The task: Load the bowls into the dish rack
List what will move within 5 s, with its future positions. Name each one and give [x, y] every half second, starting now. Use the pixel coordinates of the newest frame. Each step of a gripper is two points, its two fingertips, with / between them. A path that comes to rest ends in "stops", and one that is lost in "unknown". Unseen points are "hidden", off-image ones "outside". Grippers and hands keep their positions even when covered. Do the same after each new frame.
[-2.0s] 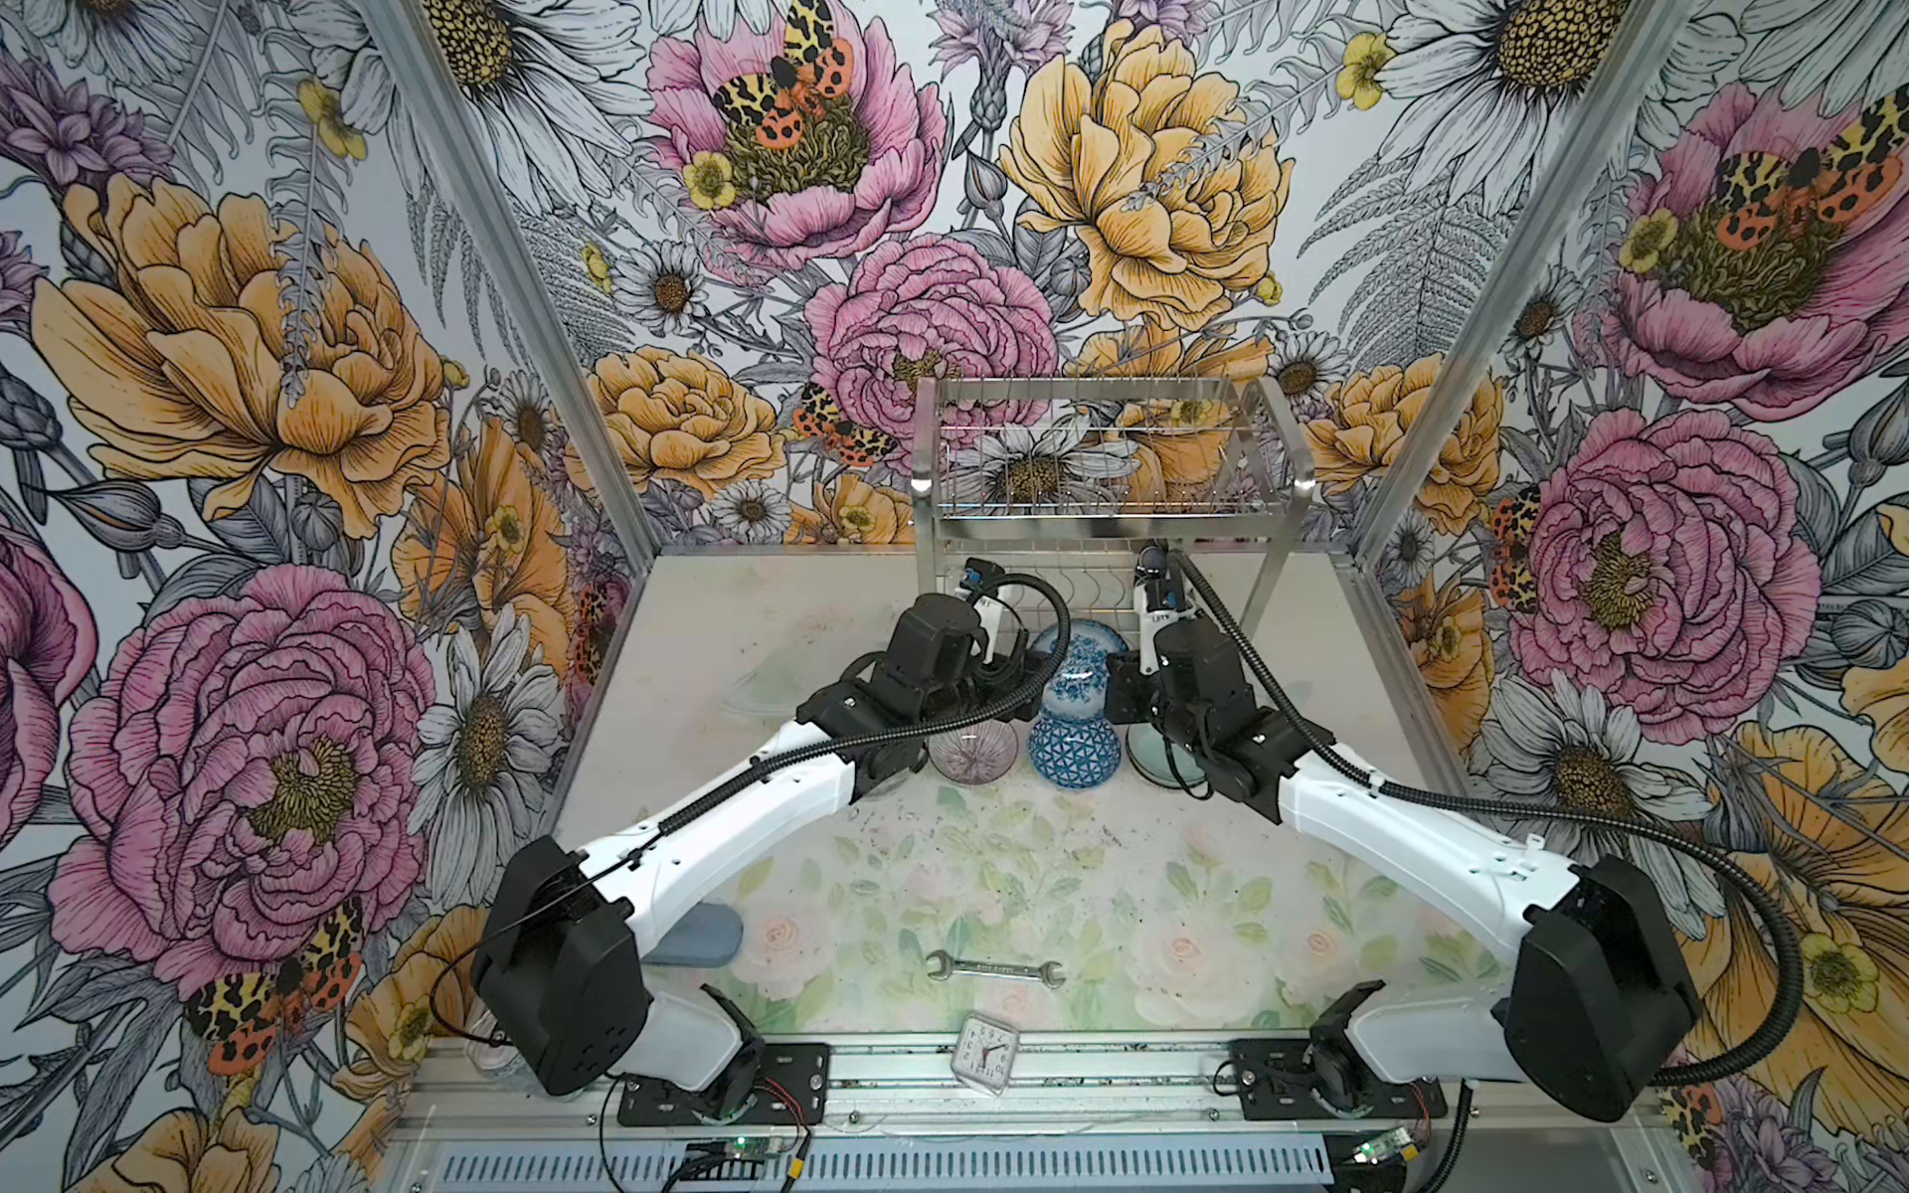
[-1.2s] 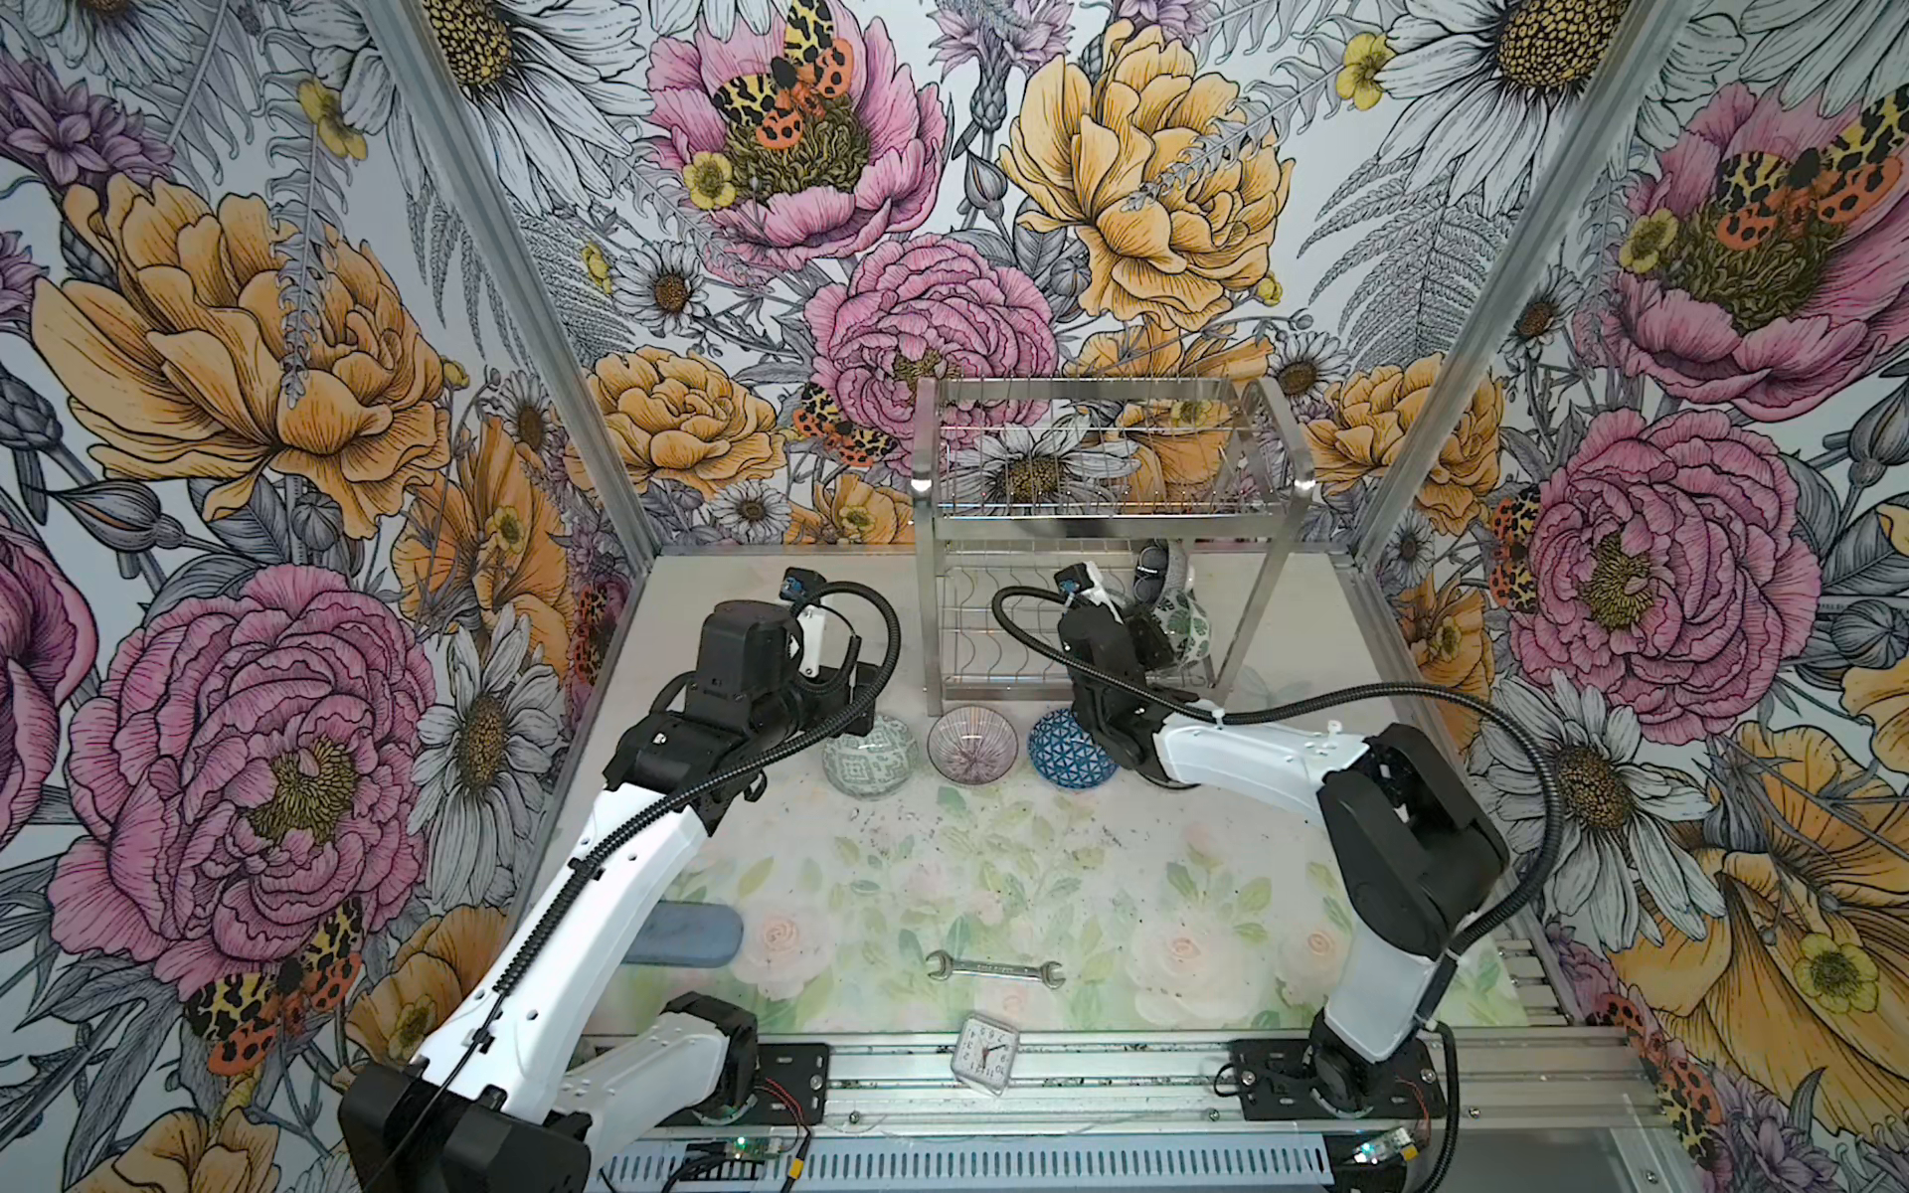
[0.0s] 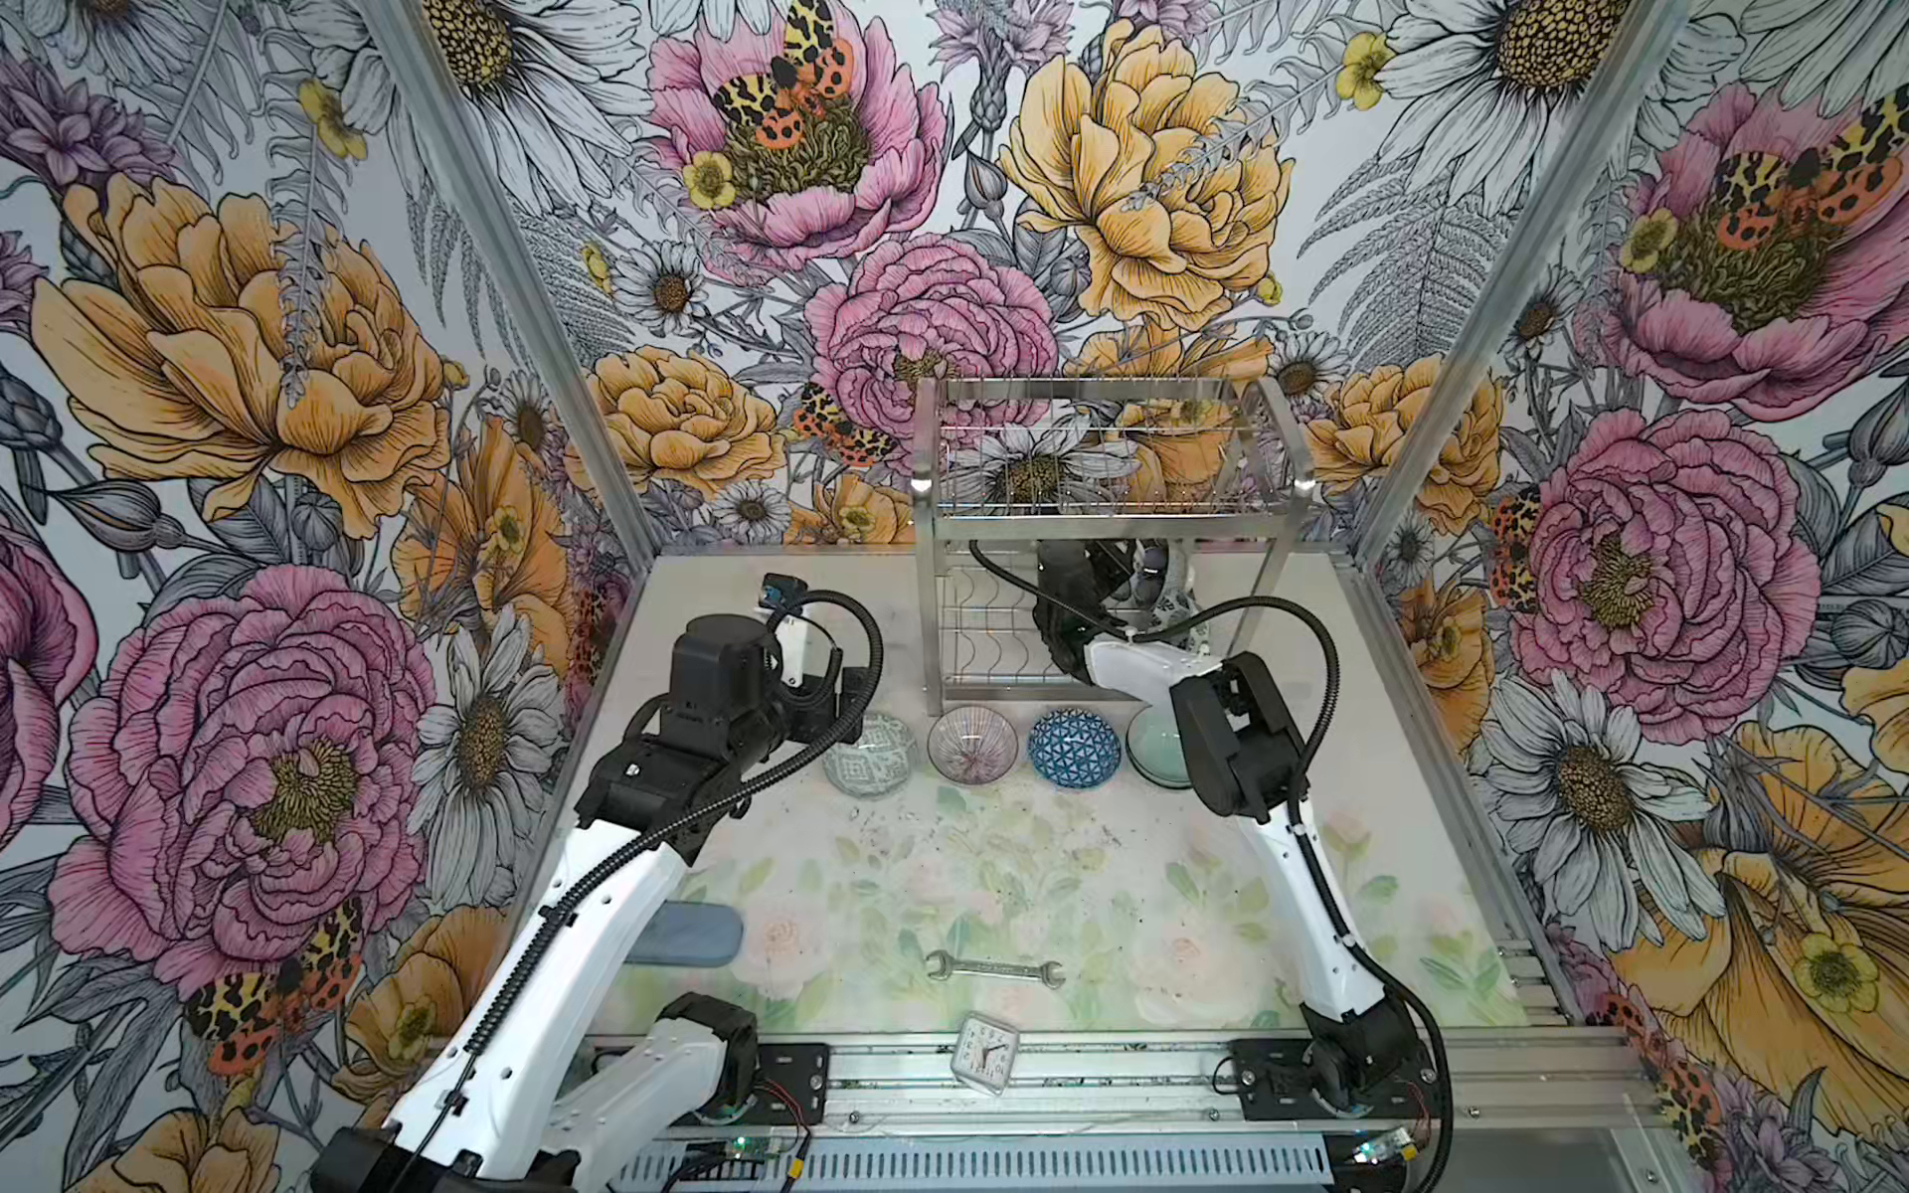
left gripper: [865, 683]/[856, 734] [865, 683]/[856, 734] [865, 683]/[856, 734] [865, 683]/[856, 734] [866, 683]/[857, 734] [871, 686]/[862, 734] [1002, 719]/[990, 761] [1110, 725]/[1095, 758] [1148, 728]/[1131, 755] stops
right gripper: [1116, 561]/[1134, 570] [1118, 556]/[1136, 564] [1116, 555]/[1136, 564] [1110, 555]/[1139, 566] [1134, 558]/[1171, 573] [1169, 602]/[1208, 620] [1184, 653]/[1187, 692] [1205, 677]/[1208, 719] [1241, 677]/[1238, 722] stops

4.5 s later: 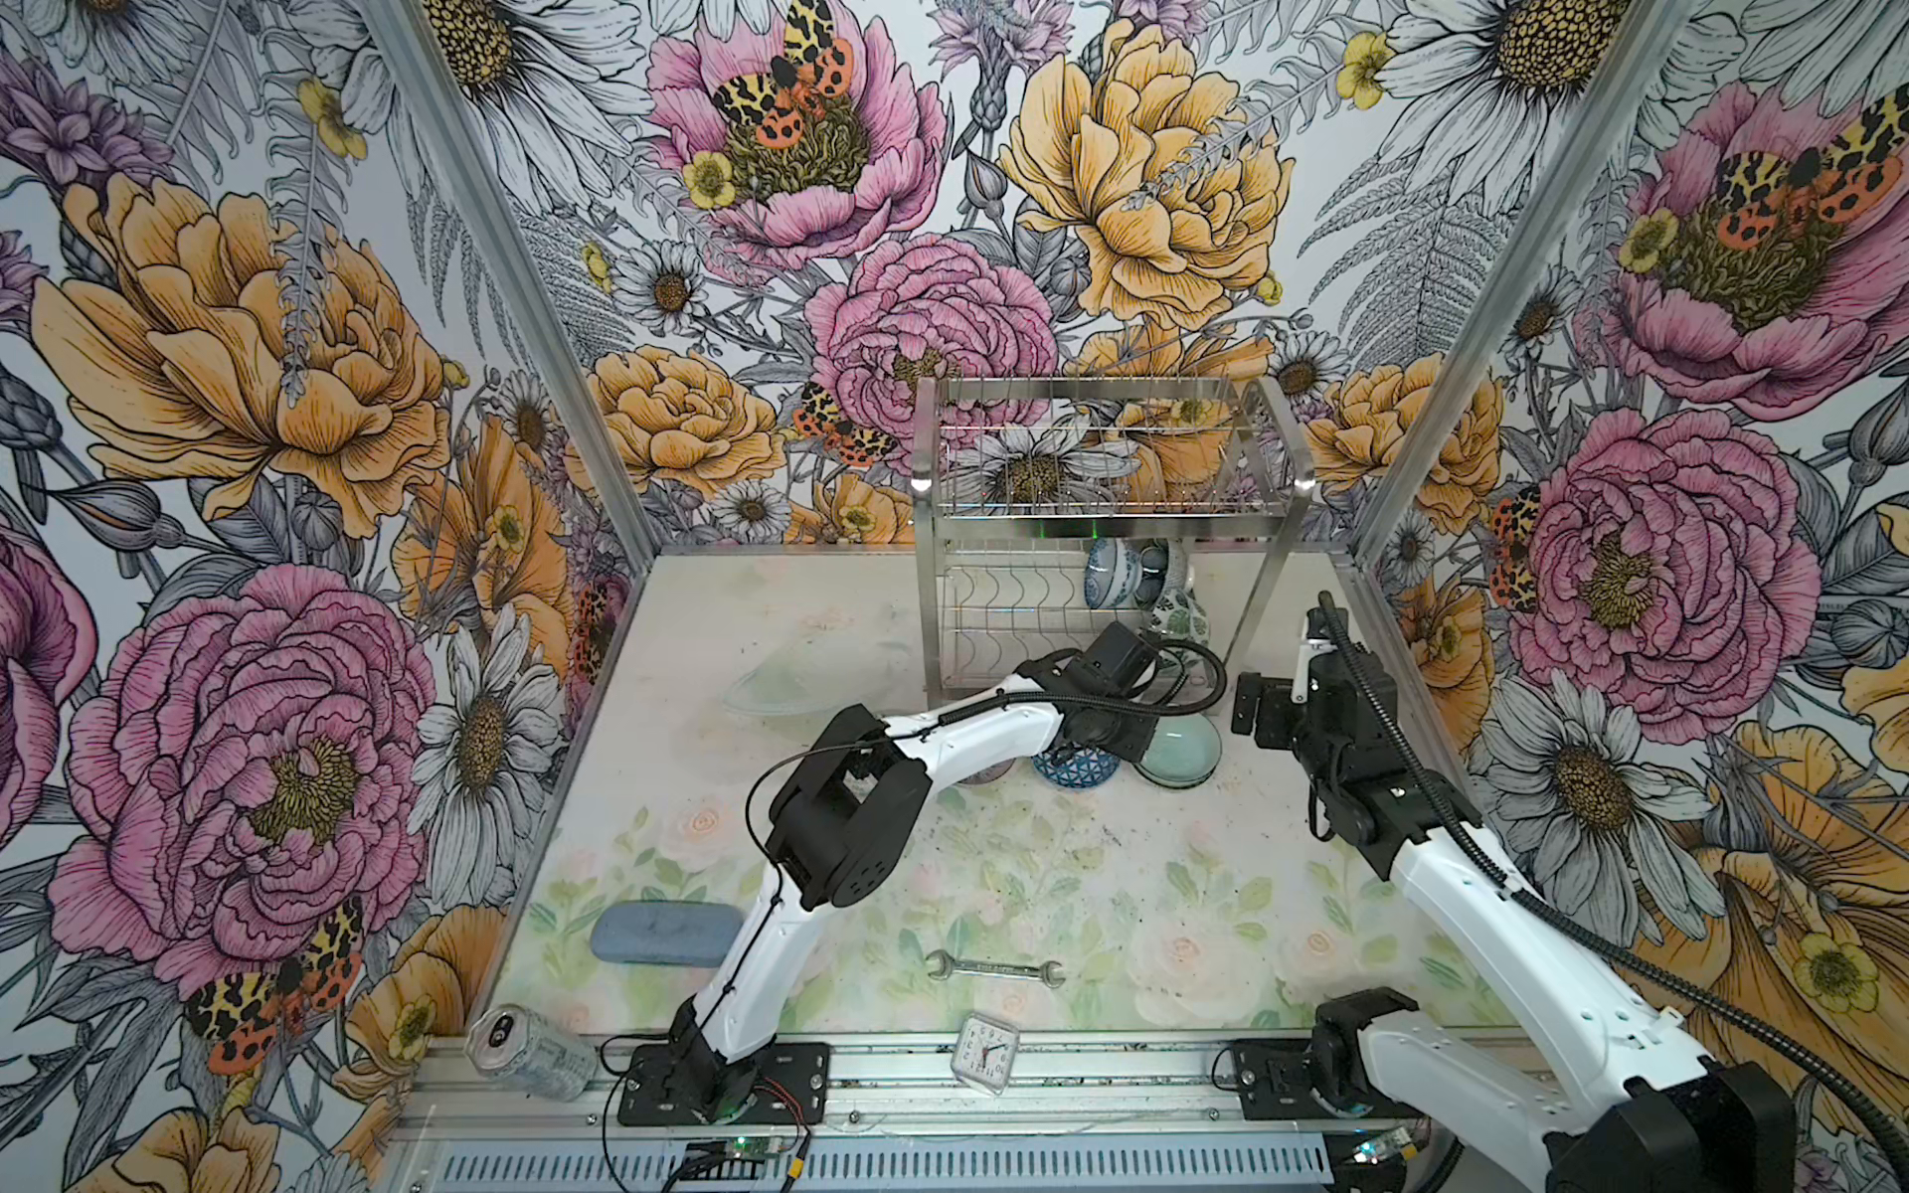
plain mint green bowl: [1175, 746] [1181, 754] [1177, 750] [1170, 727] [1150, 707] [1128, 697] [1119, 678] [1129, 655] [1142, 644] [1135, 637] [1128, 632]
left gripper: [1151, 731]/[1134, 752] [1151, 736]/[1139, 749] [1149, 735]/[1137, 746] [1140, 717]/[1130, 731] [1117, 701]/[1108, 716] [1095, 693]/[1086, 708] [1082, 682]/[1073, 701] [1031, 665]/[1022, 697] [893, 648]/[884, 696] [861, 666]/[855, 714] [853, 671]/[847, 719]
right gripper: [1241, 683]/[1238, 728] [1241, 688]/[1238, 733] [1245, 687]/[1240, 734] [1234, 684]/[1229, 732] [1204, 682]/[1203, 730] [1164, 686]/[1169, 726] [1148, 679]/[1156, 710] [1160, 655]/[1169, 676] [1168, 626]/[1183, 641] [1148, 619]/[1163, 632] [1135, 612]/[1150, 624]

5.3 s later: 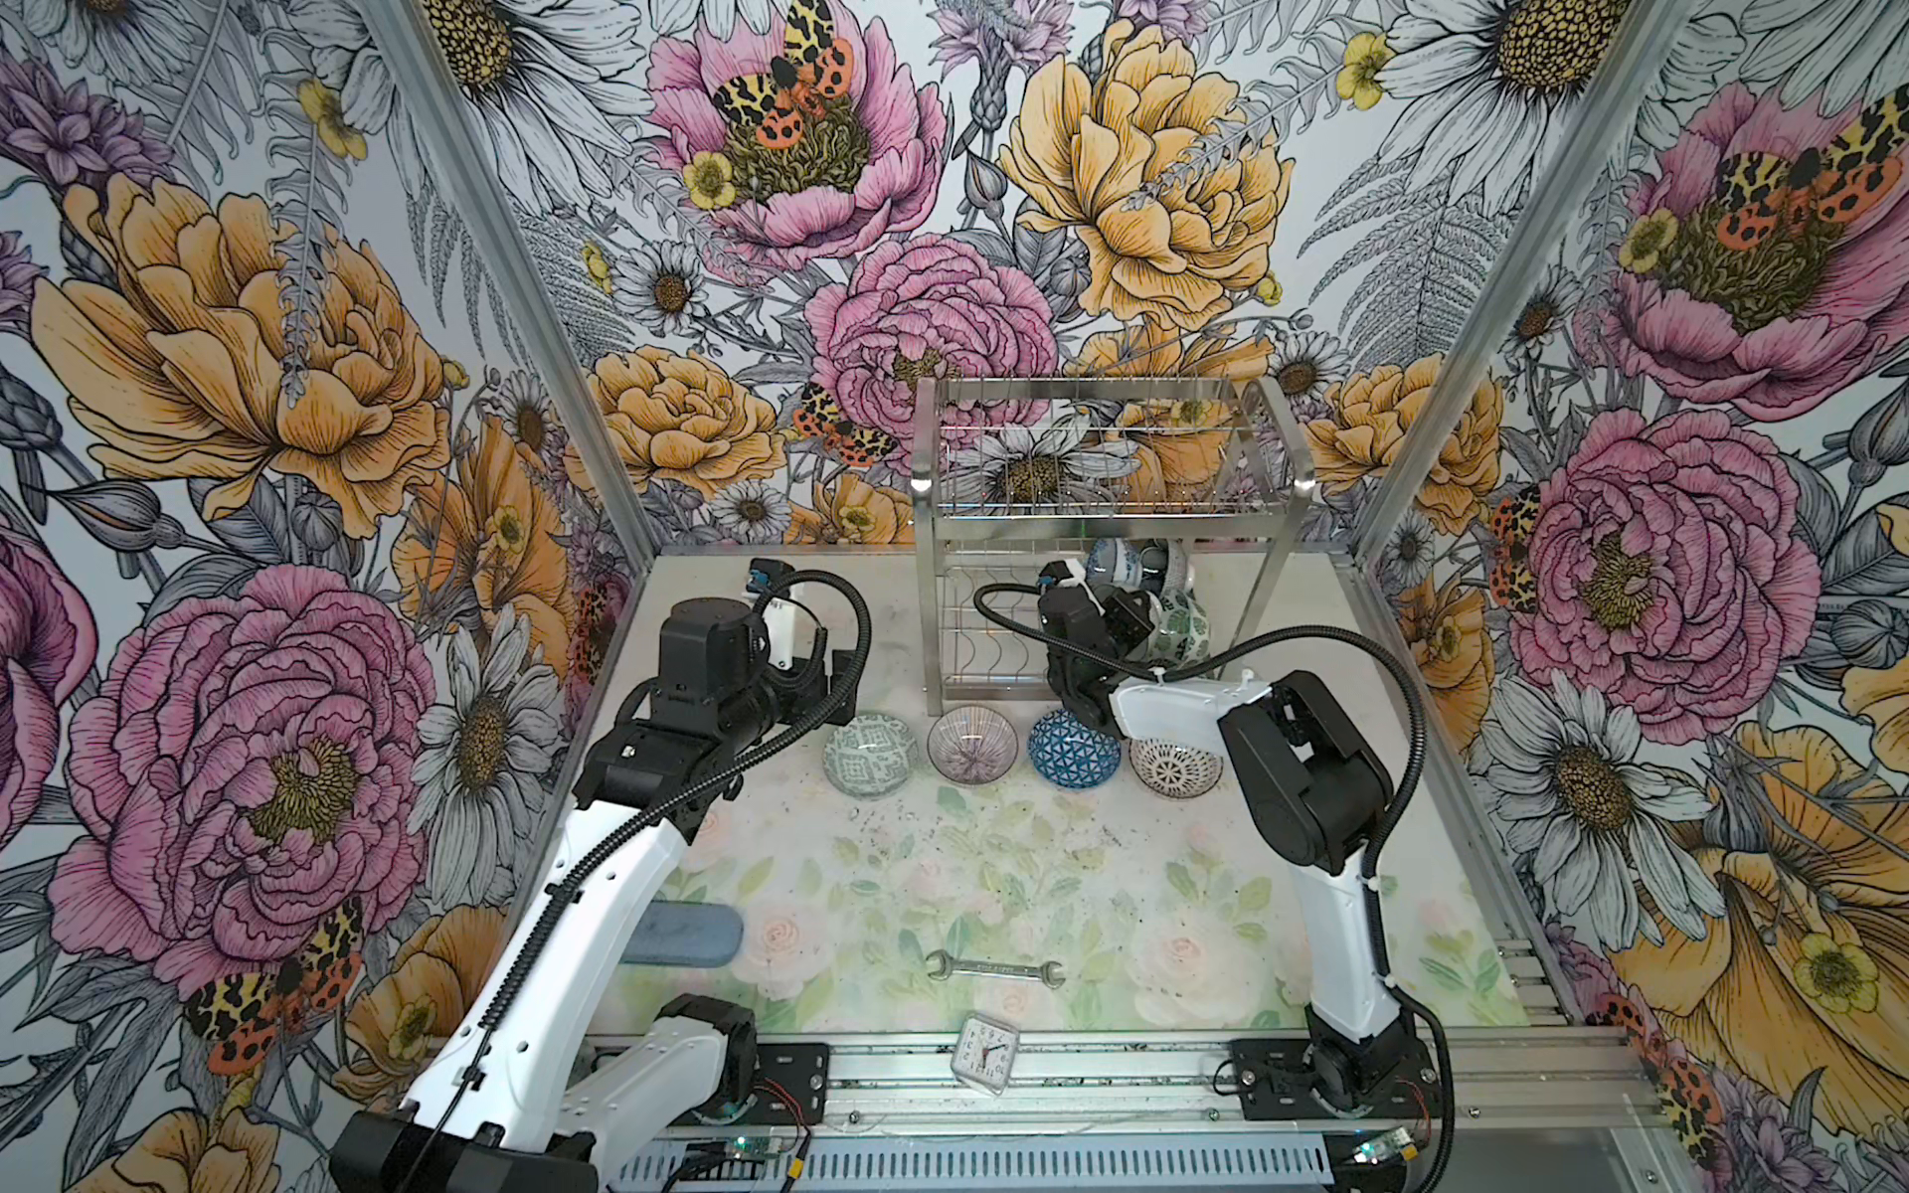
grey-green patterned bowl: [868, 755] [868, 755] [868, 755] [868, 755] [868, 755] [868, 755] [868, 755] [875, 760] [876, 766] [924, 720] [974, 686]
left gripper: [853, 671]/[847, 719] [853, 671]/[847, 719] [854, 672]/[847, 720] [856, 674]/[847, 721] [850, 724]/[844, 767] [851, 754]/[843, 788] [853, 762]/[841, 790] [851, 769]/[839, 789] [846, 772]/[834, 787] [891, 728]/[880, 744] [939, 693]/[930, 711]
right gripper: [1131, 608]/[1145, 620] [1123, 606]/[1145, 620] [1132, 594]/[1160, 611] [1144, 580]/[1178, 600] [1134, 611]/[1161, 639] [1081, 647]/[1094, 689] [1075, 652]/[1090, 694] [1074, 653]/[1089, 695] [1076, 653]/[1091, 695] [1045, 655]/[1063, 700] [1015, 658]/[1038, 704]

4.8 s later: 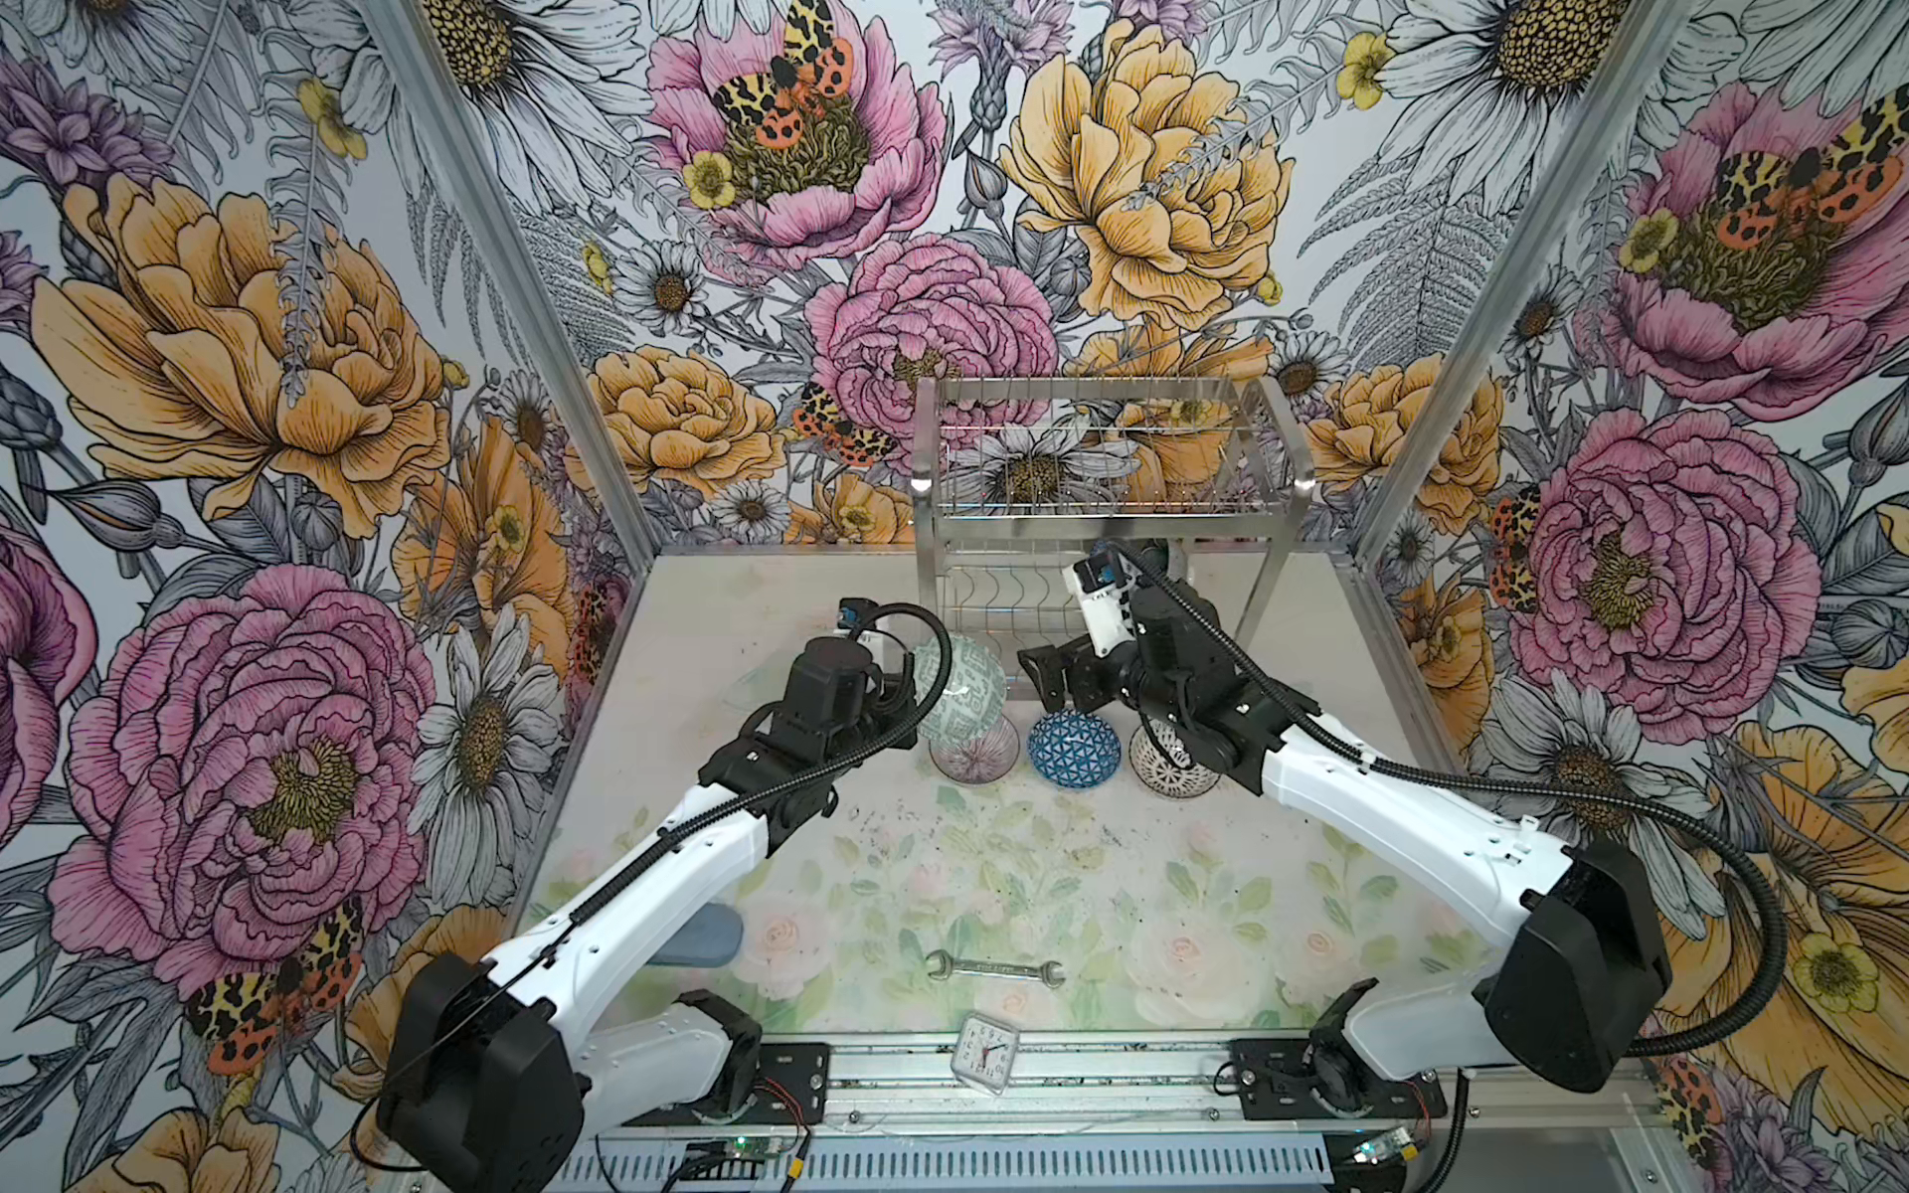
grey-green patterned bowl: [958, 689] [989, 683] [1005, 674] [1038, 638] hidden hidden hidden [1065, 567] stops
left gripper: [922, 698]/[913, 716] [956, 689]/[947, 707] [951, 681]/[943, 706] [874, 642]/[868, 690] [857, 677]/[851, 727] [855, 686]/[847, 737] [856, 686]/[847, 737] [858, 686]/[849, 737] [859, 686]/[850, 737] [861, 686]/[852, 736] [878, 688]/[869, 735]
right gripper: [1023, 656]/[1044, 704] [1011, 660]/[1033, 702] [1033, 661]/[1043, 683] [1057, 628]/[1073, 642] [1049, 589]/[1066, 604] [1052, 564]/[1070, 577] [1055, 555]/[1074, 567] [1052, 555]/[1076, 567] [1053, 553]/[1084, 566] [1077, 549]/[1112, 567] [1088, 599]/[1122, 619]

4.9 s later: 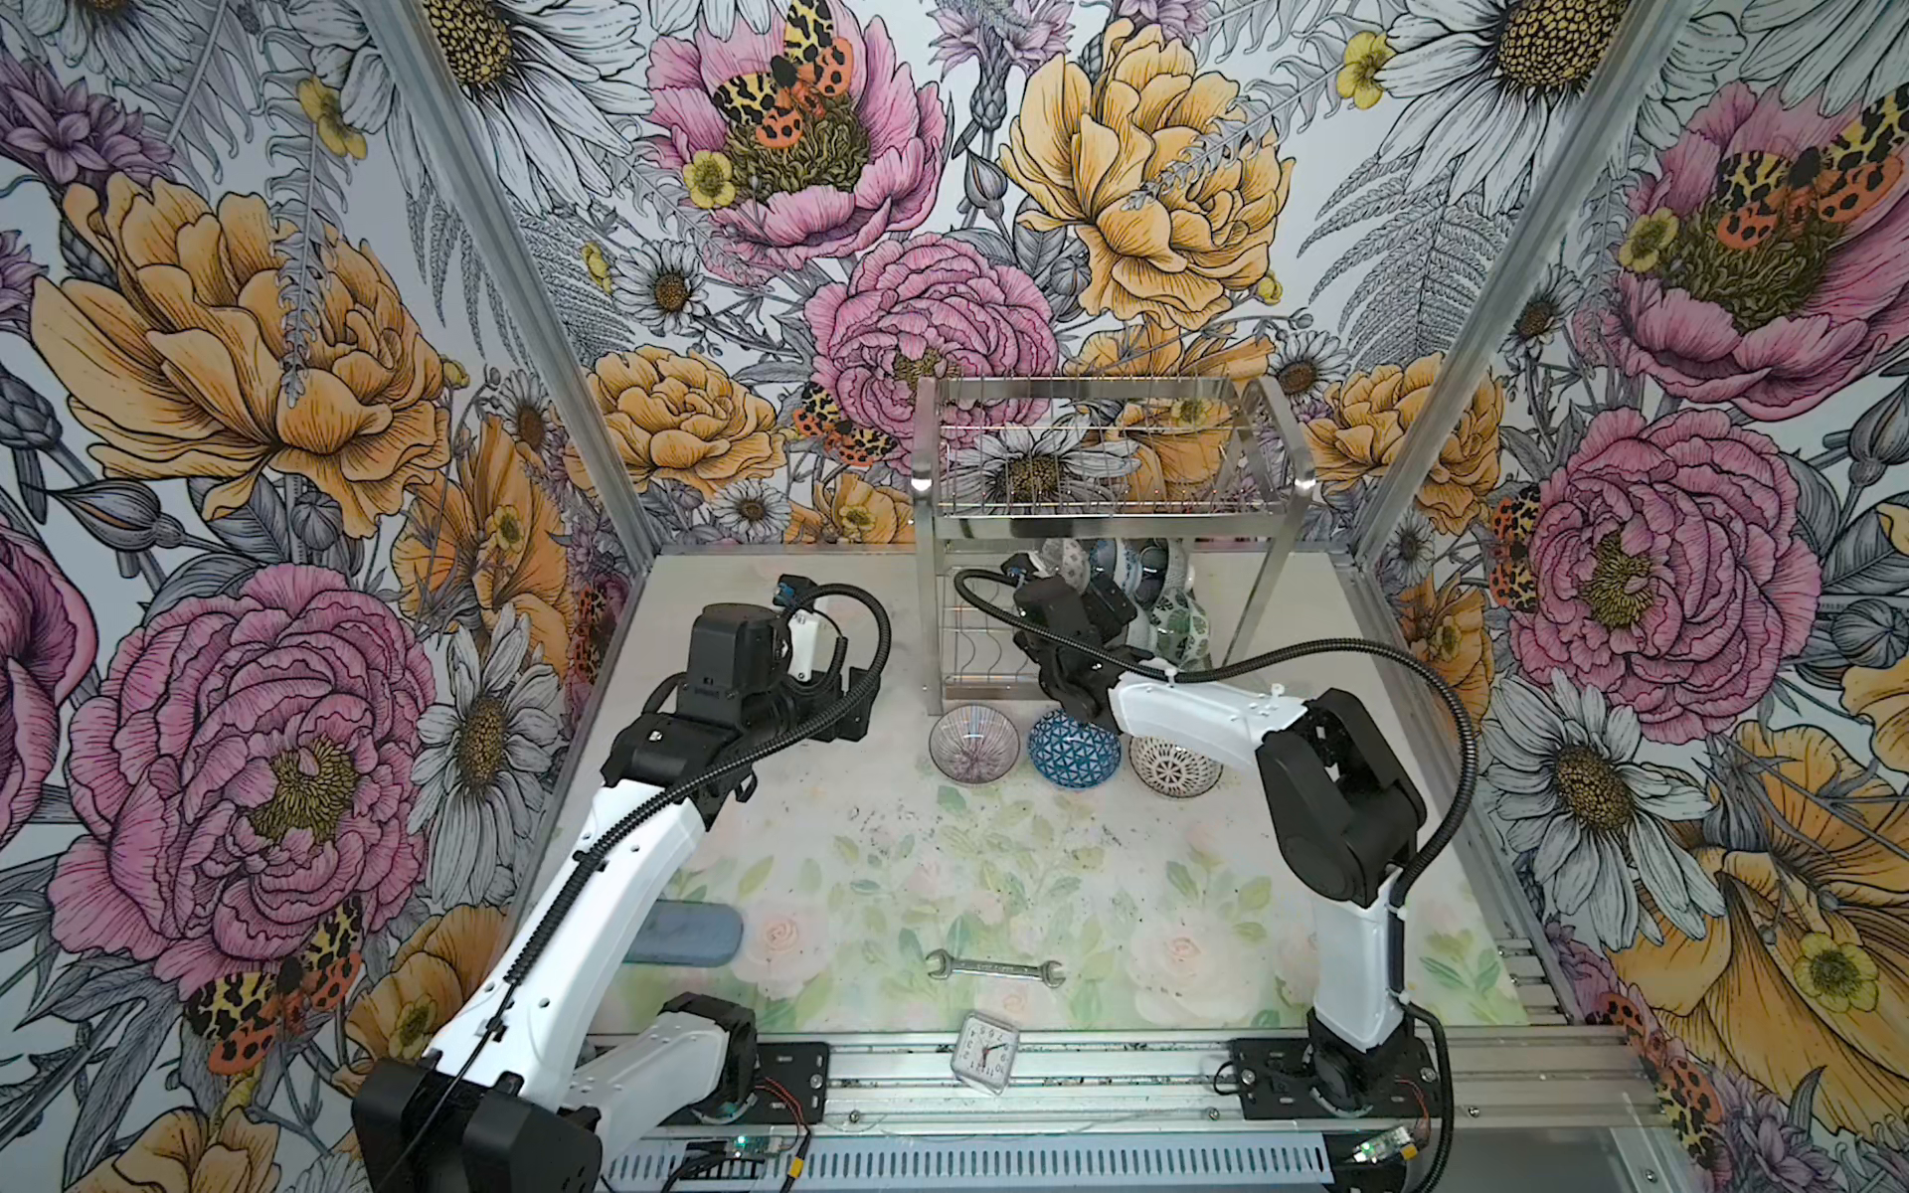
pink striped bowl: [972, 743] [972, 743] [972, 743] [972, 743] [972, 749] [966, 707] [1002, 689] [1005, 689] [1017, 683] hidden hidden
left gripper: [871, 686]/[862, 734] [925, 704]/[913, 746] [958, 734]/[946, 769] [951, 743]/[937, 764] [946, 746]/[934, 761] [931, 710]/[922, 728] [963, 692]/[954, 710] [966, 692]/[958, 713] [960, 671]/[951, 719] [876, 676]/[867, 726] [847, 684]/[841, 735]
right gripper: [1095, 588]/[1131, 605] [1047, 671]/[1068, 710] [1074, 665]/[1089, 707] [1074, 665]/[1089, 707] [1074, 665]/[1089, 707] [1050, 674]/[1071, 725] [1002, 683]/[1026, 734] [1029, 686]/[1038, 707] [1044, 686]/[1053, 704] [1084, 649]/[1098, 664] [1089, 622]/[1107, 637]

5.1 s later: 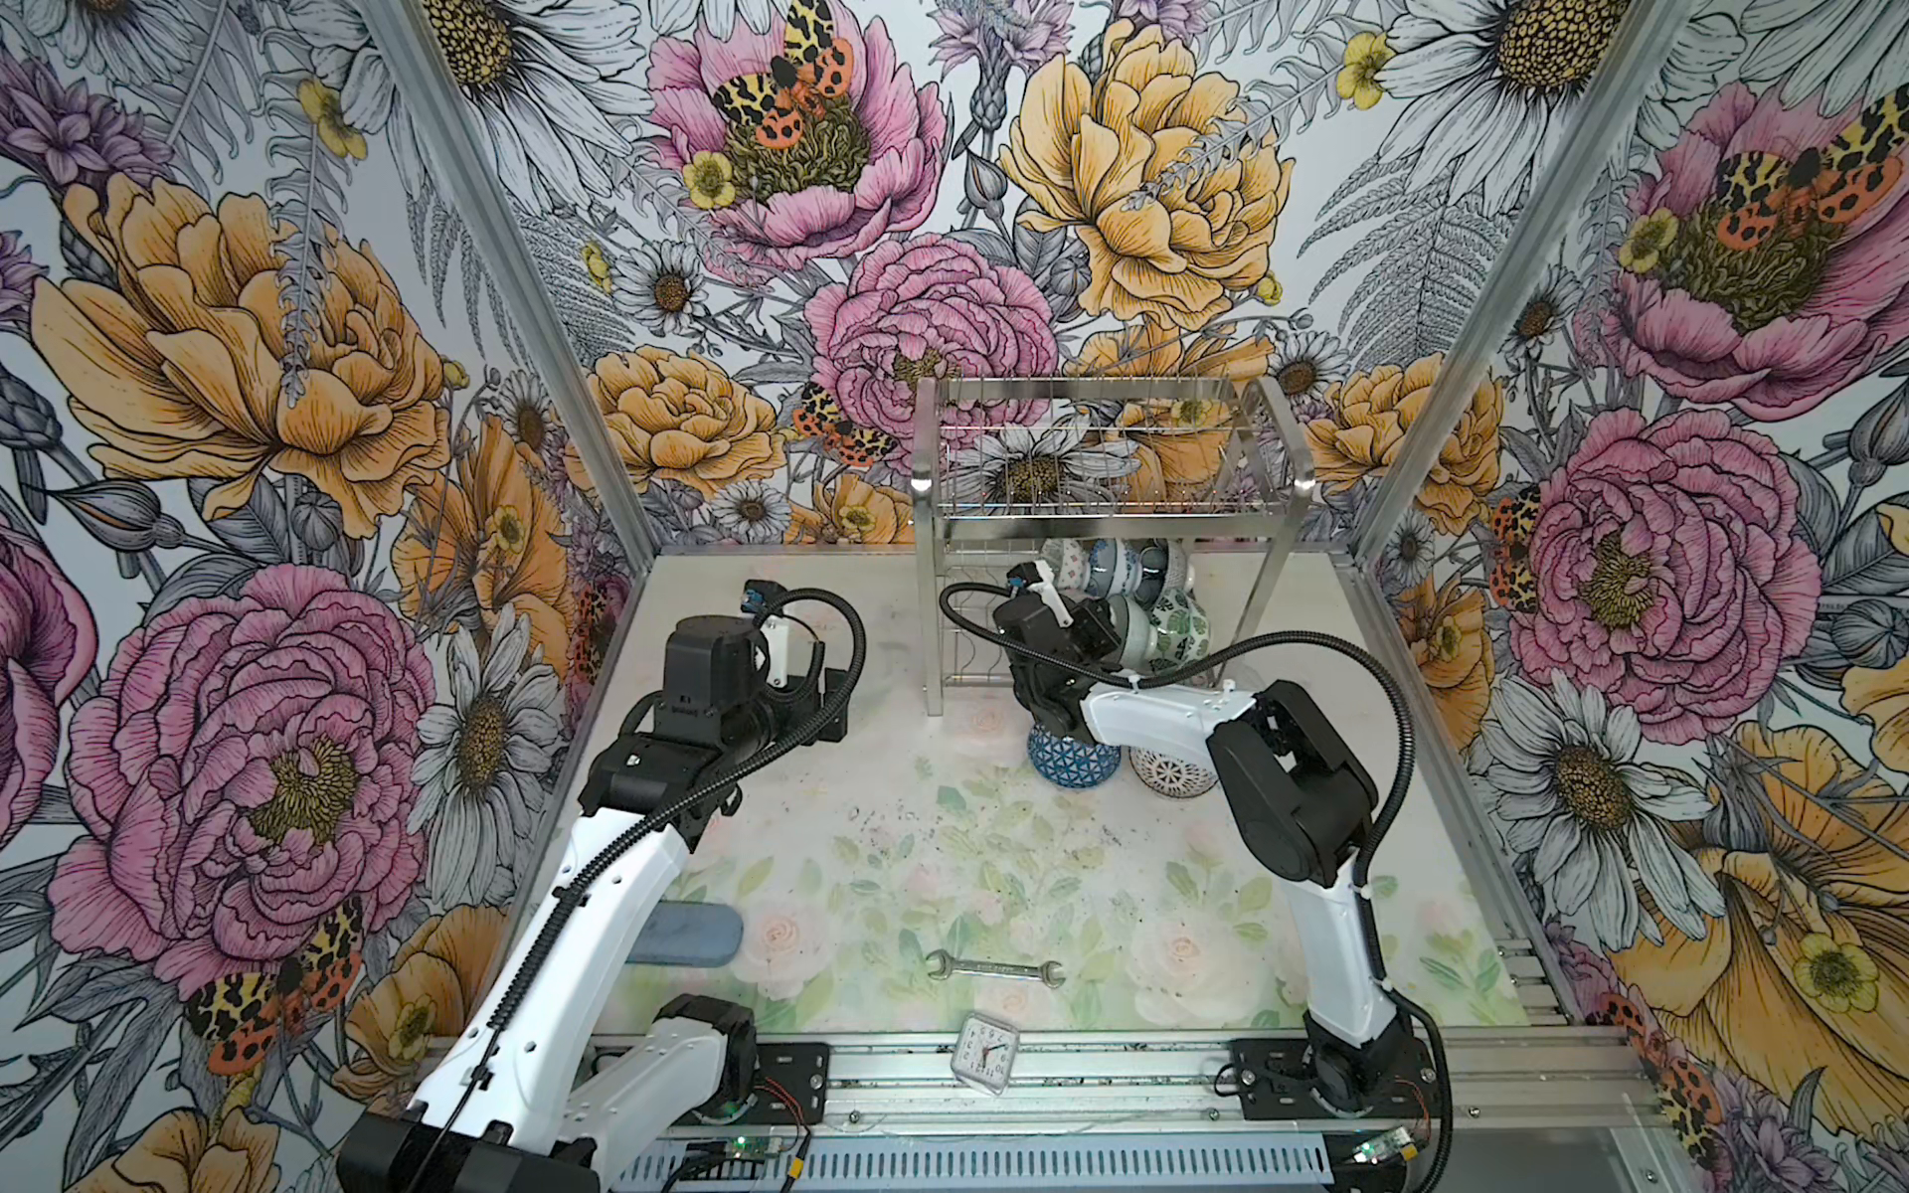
dark blue patterned bowl: [1074, 746] [1074, 746] [1074, 746] [1074, 746] [1074, 746] [1074, 746] [1074, 746] [1074, 746] [1077, 749] [1071, 758] [1014, 692]
left gripper: [844, 686]/[838, 737] [844, 686]/[838, 737] [844, 686]/[838, 737] [844, 686]/[838, 737] [847, 686]/[838, 737] [877, 693]/[865, 742] [977, 719]/[963, 760] [1045, 734]/[1033, 766] [1053, 740]/[1041, 761] [1047, 746]/[1035, 761] [981, 695]/[972, 713]
right gripper: [1089, 617]/[1107, 632] [1083, 605]/[1101, 620] [1074, 608]/[1095, 623] [1068, 611]/[1098, 626] [1086, 608]/[1118, 626] [1078, 661]/[1099, 696] [1107, 670]/[1117, 715] [1122, 668]/[1128, 713] [1127, 671]/[1134, 716] [1131, 671]/[1136, 716] [1116, 683]/[1122, 731]

